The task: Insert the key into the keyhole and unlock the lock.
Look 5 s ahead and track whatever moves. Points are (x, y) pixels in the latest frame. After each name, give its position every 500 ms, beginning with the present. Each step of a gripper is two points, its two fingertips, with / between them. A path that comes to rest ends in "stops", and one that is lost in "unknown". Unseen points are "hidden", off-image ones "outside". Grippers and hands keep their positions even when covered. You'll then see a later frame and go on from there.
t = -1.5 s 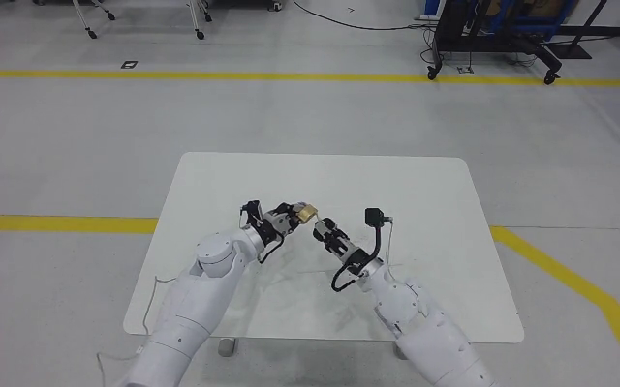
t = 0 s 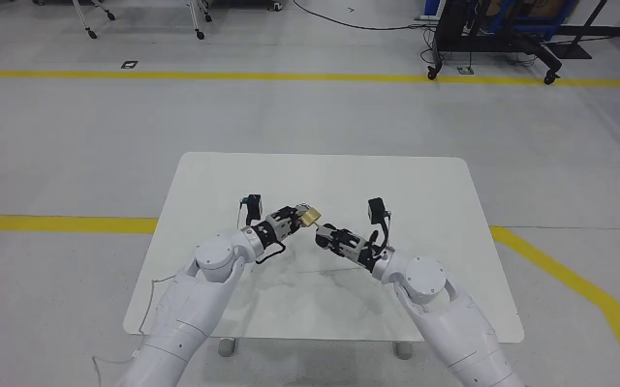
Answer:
brass padlock: (308, 215) (304, 213) (305, 213) (307, 215) (310, 216) (306, 214) (302, 211) (299, 208) (300, 209) (300, 204) (305, 206)
small silver key: (319, 226) (318, 226) (316, 226) (317, 226) (318, 225) (315, 222) (311, 218) (307, 214) (309, 216) (306, 211) (310, 216)
robot's left gripper: (310, 208)/(310, 207) (308, 206)/(308, 205) (307, 205)/(307, 205) (309, 207)/(309, 206) (312, 209)/(312, 209) (307, 207)/(307, 206) (303, 205)/(303, 204) (306, 201)/(306, 201) (309, 202)/(309, 202) (303, 192)/(302, 192) (311, 198)/(311, 197)
robot's right gripper: (316, 228)/(317, 229) (317, 227)/(317, 228) (315, 229)/(315, 229) (315, 227)/(315, 227) (315, 224)/(315, 224) (314, 214)/(321, 231) (325, 205)/(326, 232) (324, 202)/(318, 211) (308, 209)/(308, 209) (318, 211)/(309, 230) (314, 212)/(306, 234)

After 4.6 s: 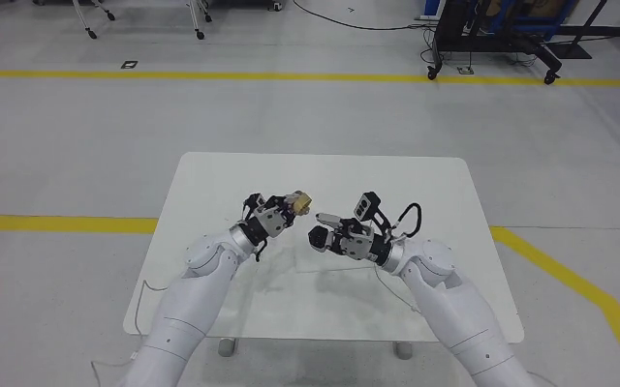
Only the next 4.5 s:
brass padlock: (299, 202) (306, 207) (307, 209) (310, 207) (313, 203) (303, 216) (322, 236) (319, 243) stops
small silver key: (305, 210) (311, 218) (313, 218) (318, 215) (323, 212) (299, 229) (331, 246) (327, 252) stops
robot's left gripper: (305, 193)/(305, 193) (312, 199)/(312, 198) (315, 200)/(314, 200) (315, 200)/(315, 200) (309, 191)/(309, 191) (310, 198)/(310, 198) (319, 228)/(319, 228) (311, 239)/(324, 237) (302, 218)/(333, 218) (211, 155)/(261, 172)
robot's right gripper: (319, 212)/(309, 234) (314, 212)/(305, 233) (309, 222)/(309, 223) (315, 214)/(315, 215) (325, 208)/(324, 209) (366, 183)/(341, 218) (416, 173)/(403, 203) (416, 173)/(403, 203) (416, 173)/(403, 203) (488, 128)/(460, 157)

